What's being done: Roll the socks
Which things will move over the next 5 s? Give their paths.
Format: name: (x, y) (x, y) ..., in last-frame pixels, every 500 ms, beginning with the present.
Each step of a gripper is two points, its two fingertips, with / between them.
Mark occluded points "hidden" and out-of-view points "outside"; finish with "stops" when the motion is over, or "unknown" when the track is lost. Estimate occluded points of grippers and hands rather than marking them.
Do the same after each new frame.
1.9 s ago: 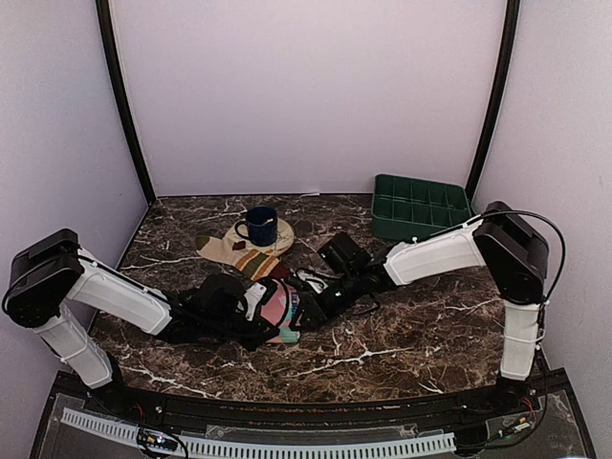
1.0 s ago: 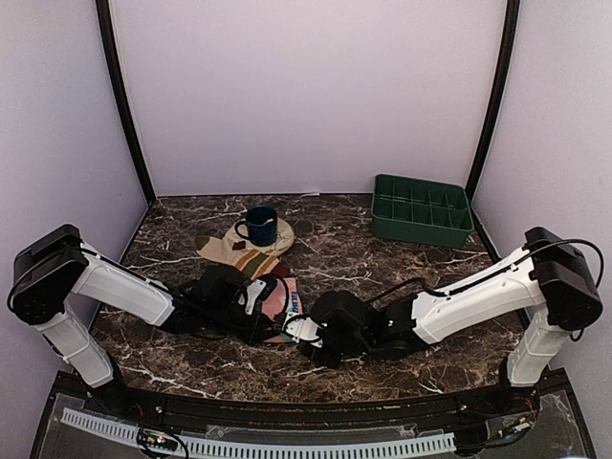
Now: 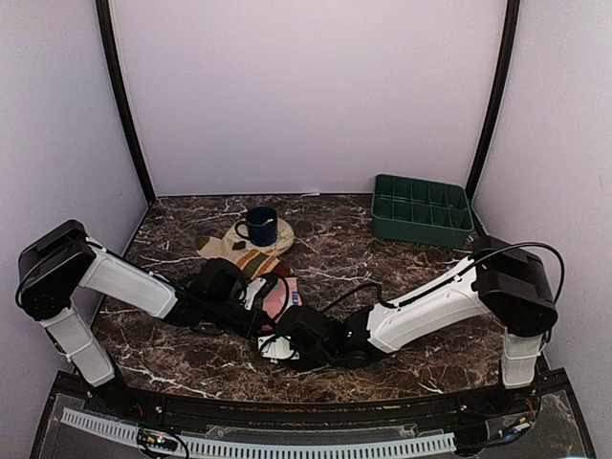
pink and teal sock: (279, 311) (279, 310) (278, 310) (279, 311) (281, 314) (286, 322) (293, 332) (298, 337) (301, 340) stops
robot's left gripper: (278, 332)/(278, 332) (278, 331)/(278, 331) (278, 332)/(278, 332) (271, 327)/(277, 329) (256, 325)/(264, 328) (256, 327)/(264, 330) (269, 329)/(275, 338) (274, 341)/(280, 352) (280, 339)/(285, 352) (286, 345)/(290, 359) (290, 348)/(294, 363)
robot's right gripper: (285, 349)/(285, 329) (288, 344)/(288, 326) (292, 339)/(291, 326) (290, 337)/(290, 333) (292, 340)/(293, 337) (294, 347)/(295, 346) (301, 351)/(301, 350) (303, 354)/(304, 353) (304, 356)/(304, 356) (307, 360)/(307, 359) (309, 362)/(309, 361)

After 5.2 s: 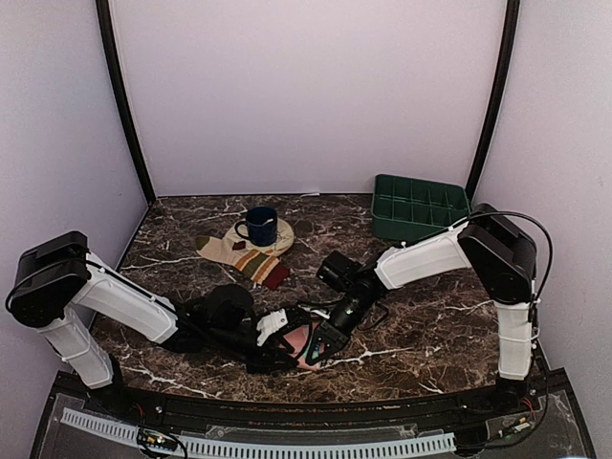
robot's left gripper: (294, 352)/(297, 365) (296, 358)/(297, 361) (300, 361)/(300, 364) (302, 363)/(302, 366) (304, 363)/(305, 365) (305, 361)/(306, 363) (305, 362)/(305, 363) (304, 362)/(305, 363) (304, 363)/(304, 363) (302, 362)/(303, 363) (287, 351)/(292, 354)
robot's right gripper: (309, 362)/(309, 361) (310, 362)/(311, 360) (315, 359)/(318, 357) (330, 353)/(335, 351) (345, 341)/(351, 336) (340, 358)/(347, 345) (317, 371)/(322, 353) (312, 377)/(313, 357) (313, 372)/(314, 354) (313, 366)/(313, 358) (312, 365)/(313, 358)

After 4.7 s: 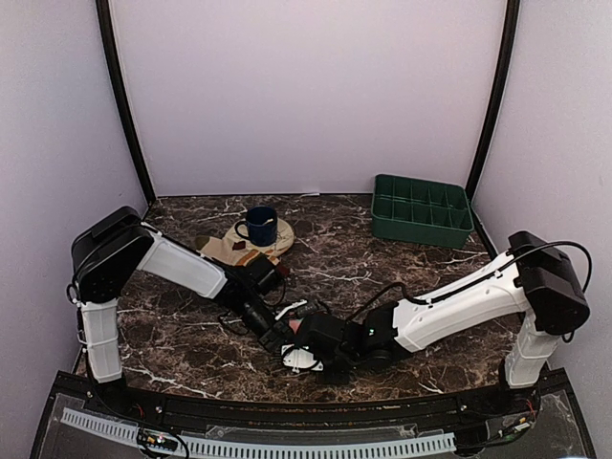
pink and teal sock: (306, 340) (306, 340) (308, 342) (312, 347) (312, 350) (312, 353) (313, 356) (314, 356) stops
robot's left gripper: (300, 360)/(302, 362) (282, 349)/(288, 352) (268, 327)/(275, 334) (282, 331)/(288, 346) (295, 337)/(301, 355) (305, 352)/(308, 370) (306, 358)/(308, 370) (306, 364)/(307, 367) (308, 364)/(308, 366) stops
robot's right gripper: (313, 365)/(313, 358) (312, 364)/(313, 358) (315, 361)/(316, 356) (317, 360)/(318, 357) (314, 364)/(315, 362) (315, 368)/(315, 366) (316, 369)/(317, 367) (317, 369)/(317, 367) (321, 369)/(323, 364) (336, 361)/(339, 356) (352, 344)/(357, 338)

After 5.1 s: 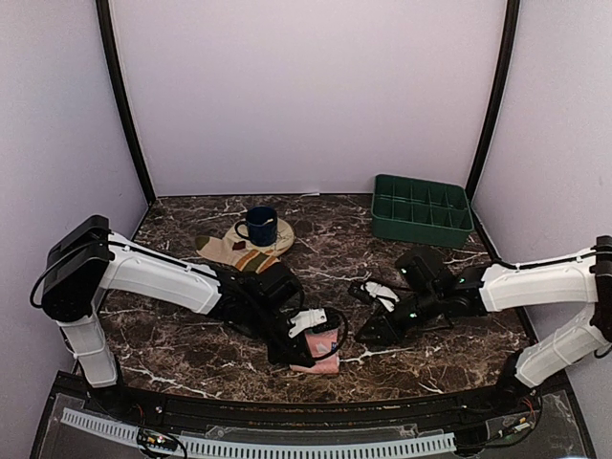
robot's left gripper: (311, 363)/(312, 365) (311, 363)/(312, 364) (311, 365)/(312, 366) (310, 365)/(311, 366) (310, 365)/(310, 366) (299, 352)/(301, 357) (288, 338)/(292, 343) (285, 330)/(290, 338) (294, 334)/(299, 348) (299, 337)/(303, 354) (306, 343)/(308, 361)
robot's right gripper: (356, 340)/(361, 333) (346, 358)/(353, 345) (324, 374)/(330, 355) (324, 377)/(328, 357) (324, 372)/(325, 366) (321, 368)/(322, 363) (322, 364)/(323, 360) (325, 360)/(326, 357) stops

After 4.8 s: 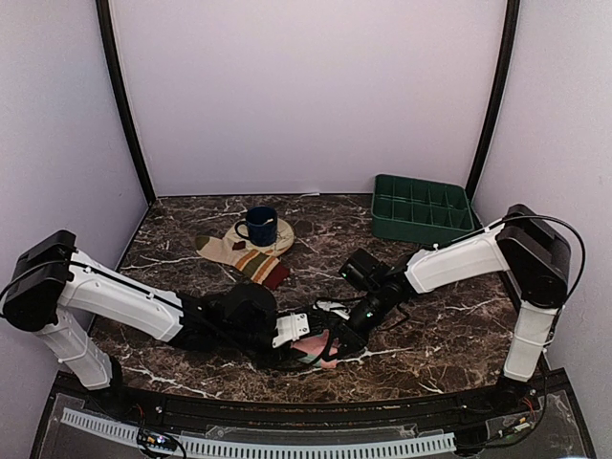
pink and teal sock: (316, 348) (317, 350) (318, 351) (321, 352) (326, 351) (327, 354) (325, 360) (323, 367) (320, 372) stops
robot's left gripper: (302, 339)/(305, 356) (307, 346)/(309, 364) (311, 354)/(311, 362) (314, 357)/(314, 361) (320, 359)/(320, 363) (319, 361)/(319, 364) (318, 366)/(318, 368) (316, 372)/(316, 374) (314, 374)/(314, 376) stops
robot's right gripper: (327, 360)/(328, 358) (327, 361)/(328, 359) (328, 361)/(329, 359) (331, 361)/(333, 357) (341, 359)/(346, 355) (355, 357)/(362, 351) (364, 346)/(373, 337) (352, 361)/(363, 345) (331, 385)/(340, 364) (326, 388)/(334, 366) (326, 382)/(328, 373)

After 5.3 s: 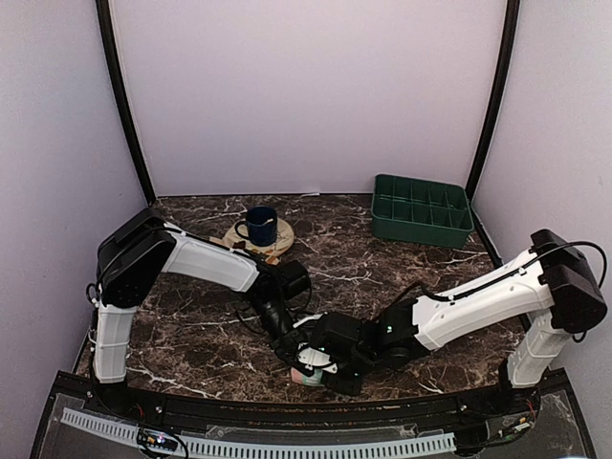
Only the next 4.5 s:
pink and teal sock: (314, 374) (311, 369) (308, 365) (307, 363) (308, 363) (310, 363) (311, 364) (312, 364) (314, 367) (318, 370)
robot's left gripper: (310, 373)/(310, 375) (296, 352)/(299, 356) (284, 332)/(290, 338) (278, 328)/(284, 337) (290, 339)/(295, 353) (295, 348)/(298, 364) (304, 356)/(304, 373) (307, 356)/(307, 375) (312, 358)/(312, 378) (317, 360)/(316, 380)
robot's right gripper: (324, 383)/(327, 374) (314, 375)/(317, 368) (313, 374)/(316, 368) (315, 374)/(318, 368) (317, 373)/(319, 368) (318, 373)/(320, 369) (318, 373)/(321, 368) (319, 375)/(321, 370) (321, 376)/(323, 372) (323, 378)/(325, 374)

